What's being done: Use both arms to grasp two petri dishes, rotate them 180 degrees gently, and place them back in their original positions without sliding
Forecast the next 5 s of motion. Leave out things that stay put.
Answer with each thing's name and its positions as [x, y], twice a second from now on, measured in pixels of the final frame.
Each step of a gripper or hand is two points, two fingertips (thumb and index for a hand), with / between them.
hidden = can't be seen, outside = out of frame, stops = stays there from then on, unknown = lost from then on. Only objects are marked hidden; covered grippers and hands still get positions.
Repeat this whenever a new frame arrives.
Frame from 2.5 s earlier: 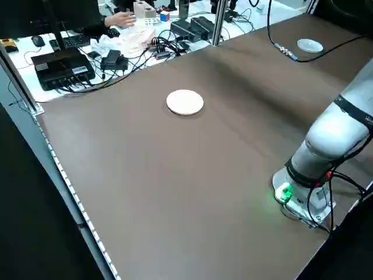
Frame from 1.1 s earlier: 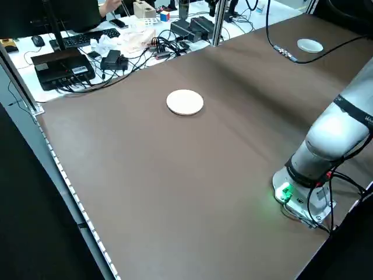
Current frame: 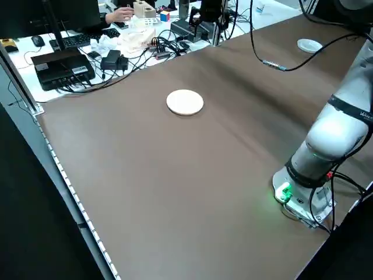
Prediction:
left gripper: [194, 35]/[211, 40] [189, 49]/[206, 55] [185, 63]/[201, 71] [186, 76]/[199, 86] [186, 88]/[196, 98] [185, 96]/[194, 104] [185, 101]/[192, 108] [186, 102]/[193, 109] [187, 103]/[194, 110] stops
human hand: [129, 8]/[134, 10] [131, 10]/[135, 12] [132, 11]/[136, 14] [131, 11]/[135, 14] [131, 11]/[135, 15] [131, 11]/[135, 15] [131, 12]/[135, 15] outside outside outside [104, 9]/[105, 14]

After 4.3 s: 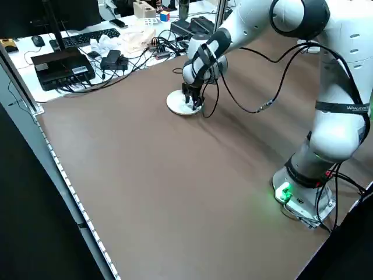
clear petri dish: [181, 103] [181, 103] [181, 103] [181, 102] [181, 102] [179, 98] [177, 93] [178, 91] [182, 92] [186, 93] [184, 97]
left gripper: [187, 103]/[194, 110] [188, 104]/[195, 111] [190, 106]/[195, 111] [190, 106]/[193, 110] [190, 106]/[192, 107] [189, 101]/[190, 103] [187, 96]/[188, 97] [186, 92]/[187, 93] [186, 89]/[187, 91] [186, 87]/[187, 89] [185, 91]/[185, 93]
human hand: outside [104, 8]/[105, 13] [105, 14]/[107, 16] [105, 15]/[108, 17] [106, 16]/[109, 18] [106, 16]/[109, 19] [106, 16]/[109, 20] [105, 16]/[108, 19] stops

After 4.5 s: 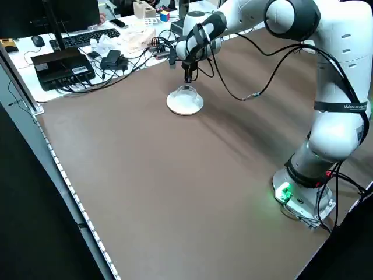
clear petri dish: [186, 93] [184, 97] [181, 101] stops
left gripper: [186, 87]/[186, 89] [185, 91]/[185, 93] [183, 96]/[183, 98] [182, 98]/[182, 100] [180, 90]/[185, 97] [181, 83]/[187, 92] [192, 73]/[189, 82] [198, 64]/[189, 71] [199, 54]/[186, 60] [201, 45]/[183, 49] [206, 36]/[188, 39]

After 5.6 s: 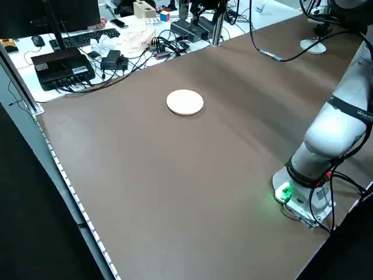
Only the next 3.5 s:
left gripper: [213, 25]/[195, 26] [216, 19]/[197, 20] [219, 12]/[199, 14] [221, 8]/[201, 10] [224, 7]/[204, 10] [227, 7]/[207, 10] [230, 7]/[210, 10] [233, 6]/[213, 9]

